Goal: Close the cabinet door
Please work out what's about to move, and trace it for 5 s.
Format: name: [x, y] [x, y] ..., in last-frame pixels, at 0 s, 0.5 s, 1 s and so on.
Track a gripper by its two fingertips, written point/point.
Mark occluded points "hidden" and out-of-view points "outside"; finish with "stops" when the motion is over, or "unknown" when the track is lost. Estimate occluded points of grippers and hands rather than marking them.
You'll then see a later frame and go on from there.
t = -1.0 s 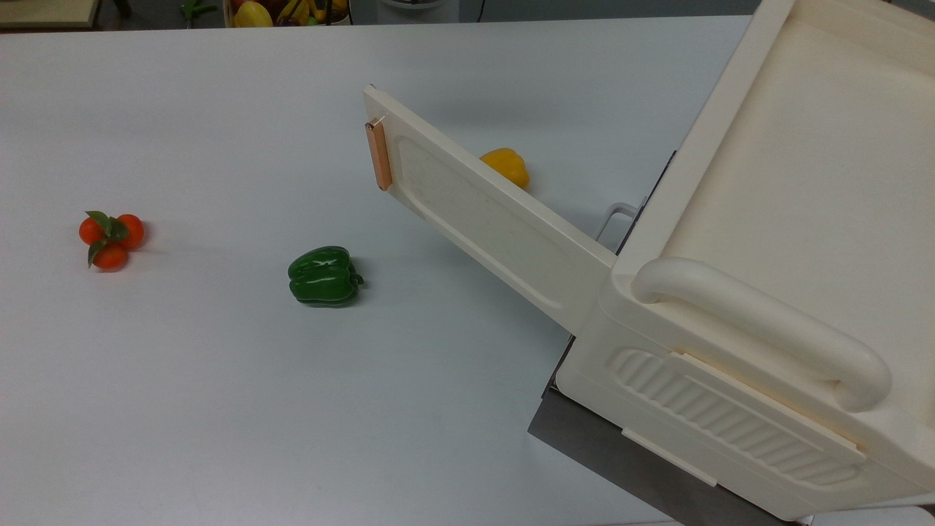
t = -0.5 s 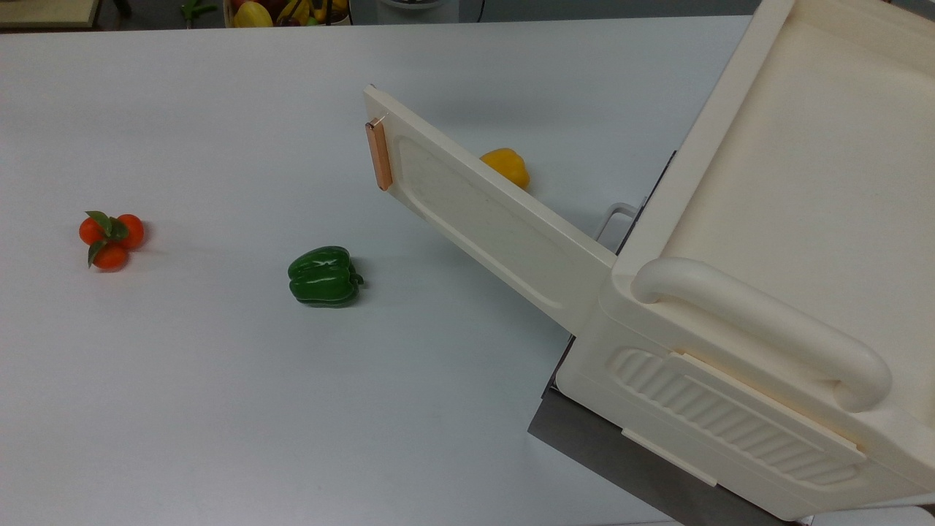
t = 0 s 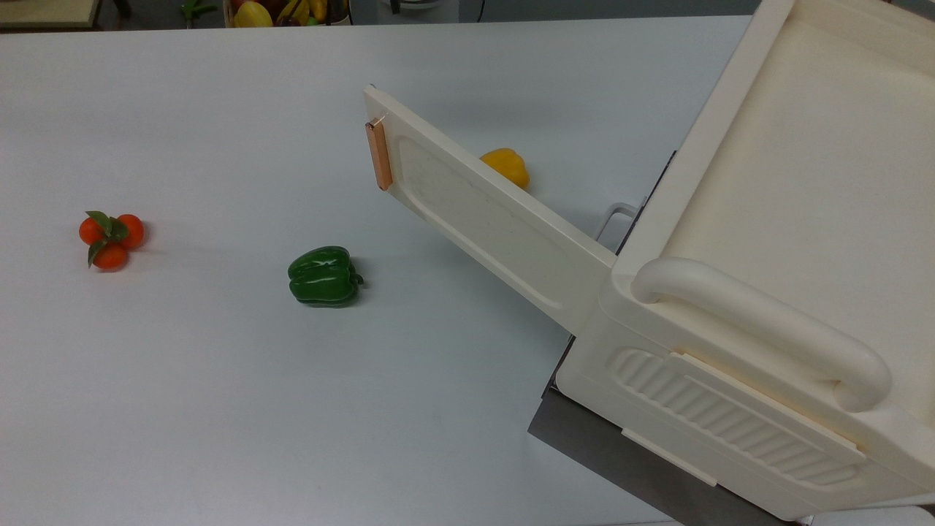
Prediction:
cream cabinet door with copper handle: [486, 215] [486, 215] [486, 215] [486, 215] [521, 194] [566, 179] [631, 173] [665, 177] stops
gripper: [341, 17]/[397, 12] [367, 29]/[368, 29] [289, 86]/[290, 86] [324, 185]/[325, 185] [399, 222]/[400, 222] [498, 198]/[498, 198] [582, 180]/[583, 180] [668, 155]/[669, 154] [685, 152]/[686, 152] [619, 126]/[643, 115] [450, 52]/[529, 32]

